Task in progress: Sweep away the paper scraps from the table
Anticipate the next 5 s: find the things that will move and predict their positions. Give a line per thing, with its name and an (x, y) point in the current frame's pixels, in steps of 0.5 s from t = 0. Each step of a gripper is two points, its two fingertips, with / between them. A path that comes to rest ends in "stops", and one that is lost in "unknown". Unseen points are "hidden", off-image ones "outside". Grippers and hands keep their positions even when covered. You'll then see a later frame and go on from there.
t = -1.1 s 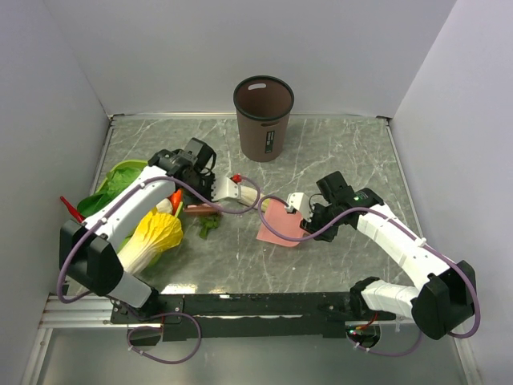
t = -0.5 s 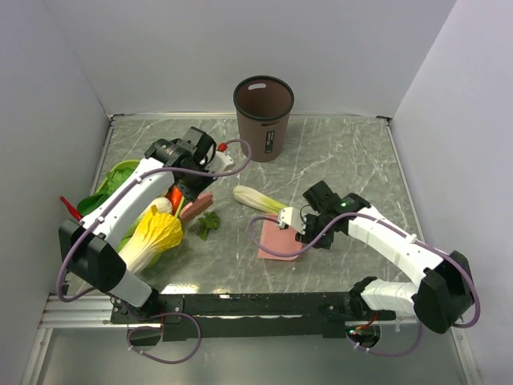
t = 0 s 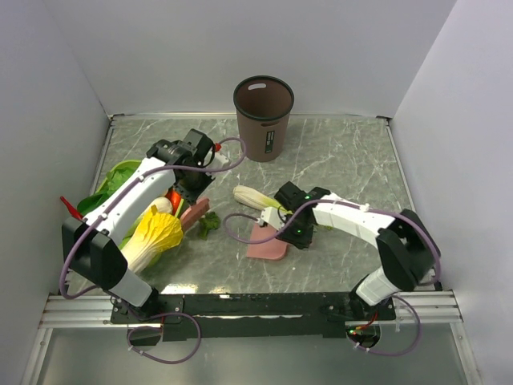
pink hand brush: (194, 210) (200, 196) (194, 204) (195, 209) (196, 216) (229, 203) (206, 230) (221, 234) (211, 204) (204, 170) (205, 177)
pink dustpan: (272, 241) (263, 239) (263, 237) (258, 238) (254, 238) (252, 237) (256, 238) (256, 238) (254, 234) (250, 217) (254, 179)
large green paper scrap: (207, 227) (207, 227) (207, 227) (207, 227) (213, 231) (232, 242) (235, 245) (247, 247) (245, 242) (242, 227) (247, 191)
small green paper scrap: (212, 220) (212, 220) (212, 220) (213, 220) (218, 222) (252, 222) (255, 227) (255, 227) (253, 222) (250, 206) (263, 175)
robot's left gripper: (192, 203)/(193, 203) (198, 189)/(199, 190) (193, 196)/(194, 197) (193, 202)/(193, 202) (196, 210)/(196, 211) (220, 194)/(221, 195) (201, 220)/(202, 221) (216, 220)/(216, 221) (204, 198)/(205, 199) (196, 166)/(197, 166) (199, 173)/(199, 173)
robot's right gripper: (300, 248)/(301, 241) (294, 255)/(299, 236) (297, 255)/(299, 244) (293, 247)/(294, 241) (288, 246)/(289, 240) (287, 246)/(288, 240) (292, 247)/(293, 241) (292, 247)/(293, 241) (289, 247)/(290, 241) (285, 233)/(287, 227) (289, 203)/(291, 196)

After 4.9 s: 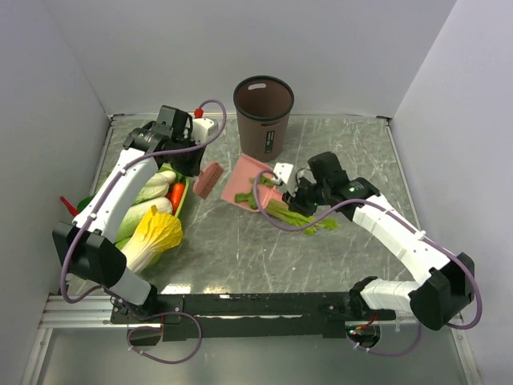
pink hand brush: (204, 177) (208, 178) (210, 180) (212, 180) (212, 180) (212, 180) (212, 181) (211, 184) (209, 202) (222, 232) (218, 237)
pink dustpan: (253, 186) (261, 119) (277, 76) (281, 64) (284, 72) (286, 65) (289, 52) (278, 129) (280, 227) (294, 264) (295, 262)
large green paper scrap: (246, 198) (253, 134) (271, 92) (274, 77) hidden hidden hidden hidden hidden hidden hidden
small green paper scrap: (263, 181) (267, 120) (282, 77) (287, 68) hidden hidden hidden hidden hidden hidden hidden
robot's left gripper: (198, 172)/(199, 173) (201, 173)/(202, 173) (204, 174)/(205, 175) (205, 174)/(205, 175) (205, 175)/(205, 175) (205, 175)/(205, 175) (205, 175)/(205, 175) (204, 176)/(205, 177) (201, 188)/(202, 189) (212, 216)/(213, 217) (197, 196)/(213, 208)
robot's right gripper: (289, 208)/(291, 202) (291, 155)/(296, 149) (305, 107)/(310, 101) (315, 87)/(318, 80) (320, 80)/(320, 74) (323, 77)/(322, 70) (327, 76)/(331, 69) (314, 161)/(317, 154) (317, 244)/(317, 237) (331, 267)/(330, 260) (325, 257)/(325, 230)

